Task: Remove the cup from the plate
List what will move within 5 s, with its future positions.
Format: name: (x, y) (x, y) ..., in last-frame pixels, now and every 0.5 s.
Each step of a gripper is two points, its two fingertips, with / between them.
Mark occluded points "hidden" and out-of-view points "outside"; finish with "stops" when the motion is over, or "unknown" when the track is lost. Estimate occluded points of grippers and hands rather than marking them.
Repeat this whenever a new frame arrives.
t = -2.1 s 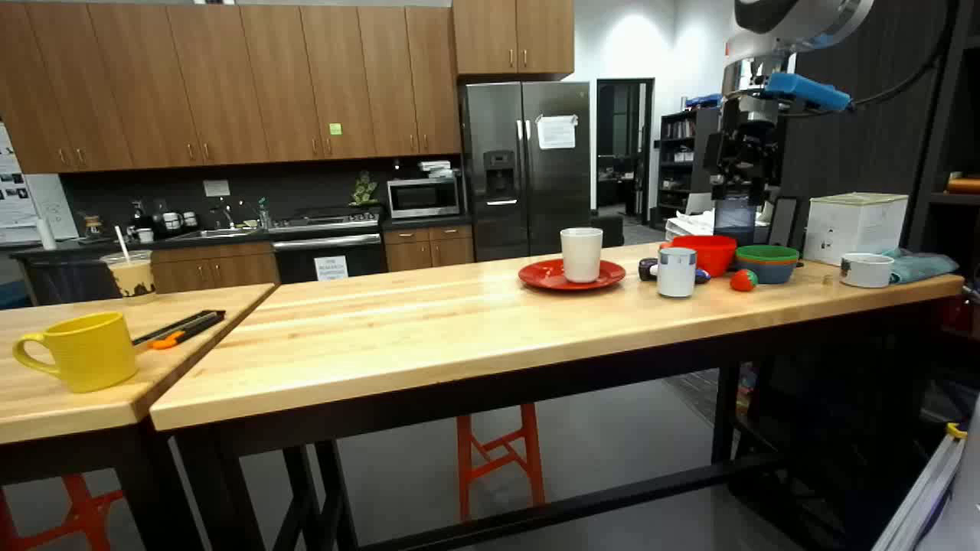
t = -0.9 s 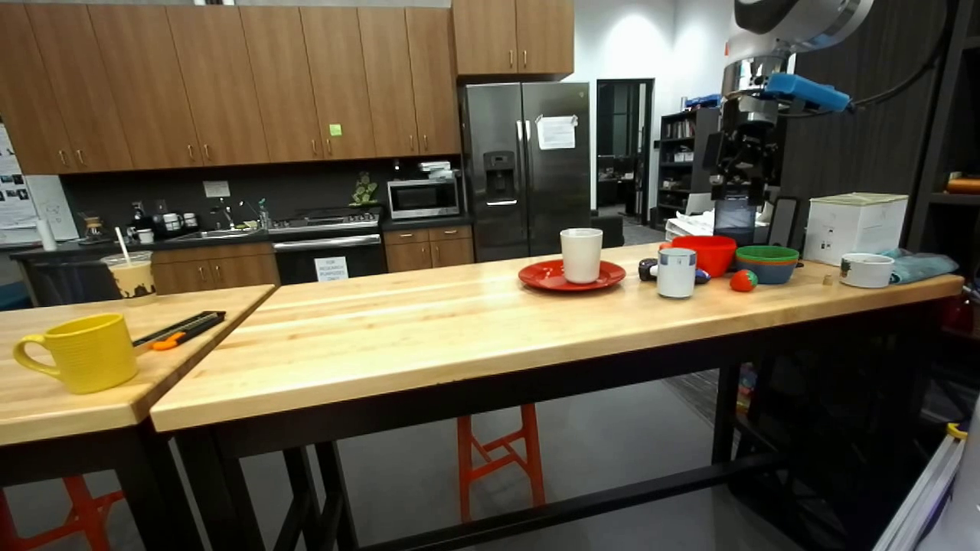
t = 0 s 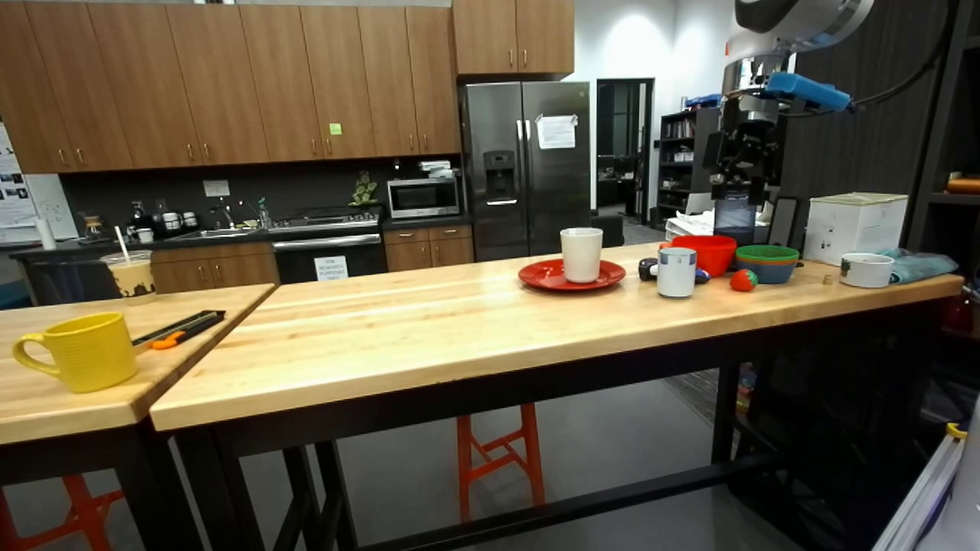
robot gripper: (720, 201)/(759, 204) (720, 201)/(759, 204) (707, 197)/(746, 202) (688, 192)/(726, 200) (649, 192)/(679, 200) (622, 204)/(641, 207) (617, 216)/(630, 216) (620, 228)/(628, 224) (623, 240)/(627, 233) (595, 239)/(599, 231) (582, 240)/(586, 233)

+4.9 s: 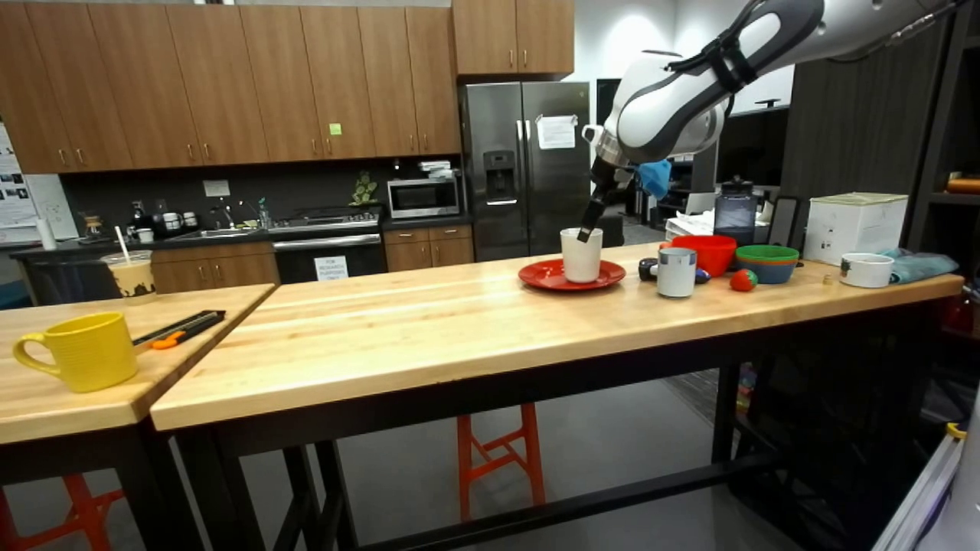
white cup: (582, 254) (582, 254) (582, 254) (582, 254) (583, 255) (586, 256) (582, 252) (577, 247) (569, 229) (559, 207) (566, 219)
robot gripper: (582, 240)/(586, 233) (582, 239)/(586, 233) (590, 253)/(590, 243) (588, 254)/(590, 245) (589, 266)/(590, 256) (588, 268)/(590, 258) (582, 261)/(586, 252) (575, 252)/(580, 244) (566, 230)/(572, 223) (556, 203)/(564, 198) (563, 210)/(572, 206)

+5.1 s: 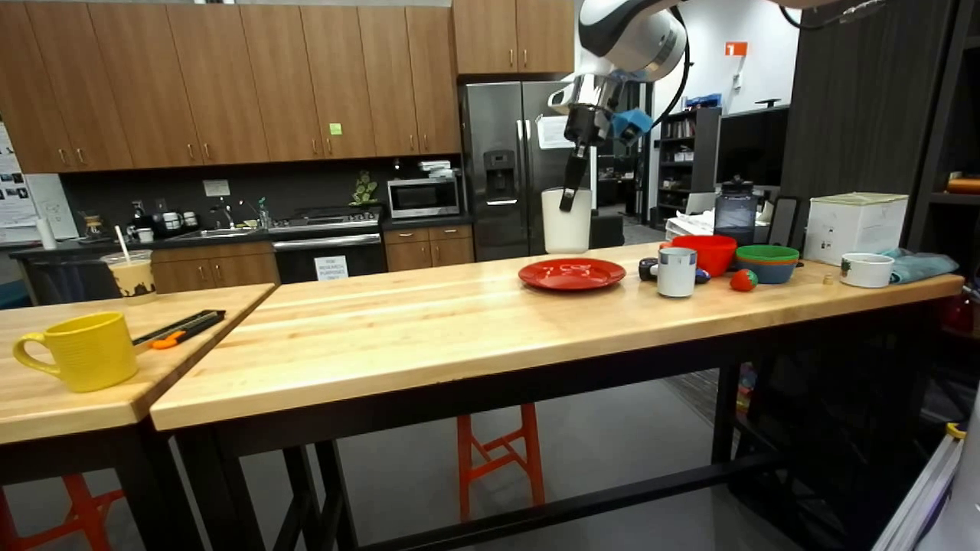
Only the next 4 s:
white cup: (567, 220) (584, 230) (601, 239) (618, 247) (634, 254) (650, 260) (656, 270) (654, 282) (654, 283)
robot gripper: (563, 211)/(573, 207) (579, 220)/(589, 215) (595, 228)/(605, 223) (610, 237)/(621, 231) (625, 247)/(636, 240) (639, 256)/(651, 248) (645, 266)/(657, 258) (643, 278)/(655, 269) (631, 254)/(653, 247)

